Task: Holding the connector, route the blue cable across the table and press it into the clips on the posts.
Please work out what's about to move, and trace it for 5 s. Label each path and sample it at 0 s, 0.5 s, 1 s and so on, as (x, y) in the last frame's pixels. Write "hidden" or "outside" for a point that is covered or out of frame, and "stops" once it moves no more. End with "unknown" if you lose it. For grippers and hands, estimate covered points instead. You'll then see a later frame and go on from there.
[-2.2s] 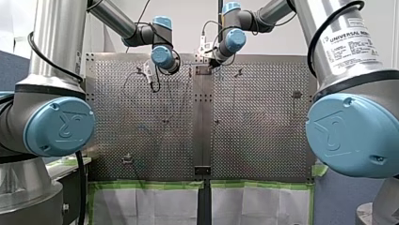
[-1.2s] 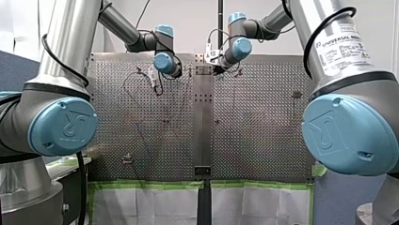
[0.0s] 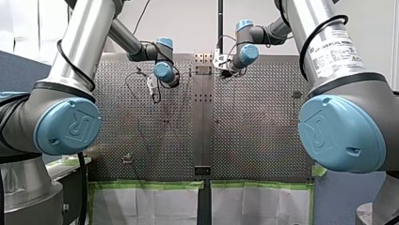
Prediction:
robot's left gripper: (176, 81) (176, 80) (178, 76) (184, 58) (196, 59) (209, 63) (207, 66) (204, 71) (203, 72) stops

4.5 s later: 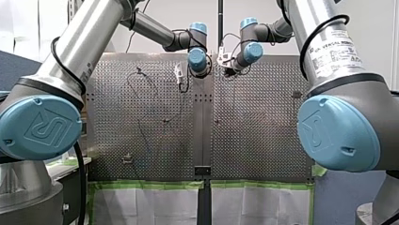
blue cable with connector: (160, 111) (160, 111) (161, 111) (162, 112) (164, 113) (166, 113) (167, 113) stops
robot's left gripper: (203, 73) (203, 75) (204, 83) (204, 92) (203, 103) (204, 127) (207, 121) (208, 125) (209, 125) (207, 117) (205, 117)
robot's right gripper: (227, 72) (226, 73) (226, 82) (230, 94) (233, 108) (235, 111) (237, 117) (239, 118) (241, 119) (245, 121) (248, 117)

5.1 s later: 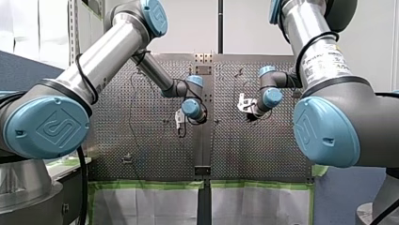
robot's left gripper: (204, 117) (207, 117) (207, 116) (216, 117) (225, 116) (232, 119) (237, 127) (242, 116) (234, 115) (234, 115) (235, 121)
robot's right gripper: (248, 118) (253, 119) (256, 119) (255, 119) (257, 116) (258, 112) stops

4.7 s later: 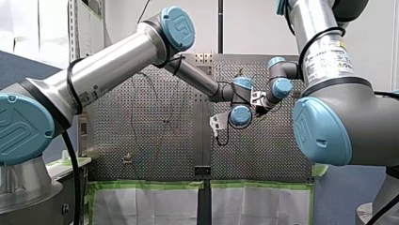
robot's left gripper: (235, 118) (235, 120) (238, 120) (236, 118) (234, 117) (235, 119) (235, 120) (238, 116) (234, 107) (232, 95) (230, 80)
robot's right gripper: (257, 112) (258, 112) (258, 112) (258, 112) (257, 112) (256, 112) (255, 110) (253, 100) (253, 88) (255, 78) (255, 67)

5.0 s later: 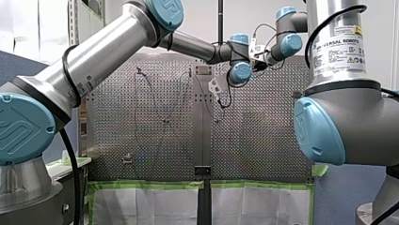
robot's left gripper: (230, 80) (231, 77) (232, 76) (230, 76) (230, 79) (232, 81) (235, 80) (237, 82) (241, 70) (231, 63) (227, 55)

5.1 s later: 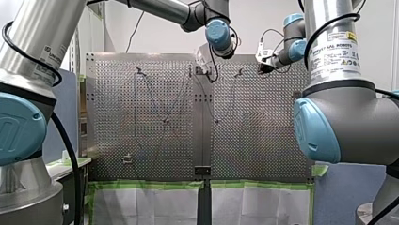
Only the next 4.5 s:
robot's left gripper: (228, 52) (232, 38) (232, 51) (232, 86) (227, 99) (221, 108) (214, 116) (207, 124) (199, 130) (199, 130)

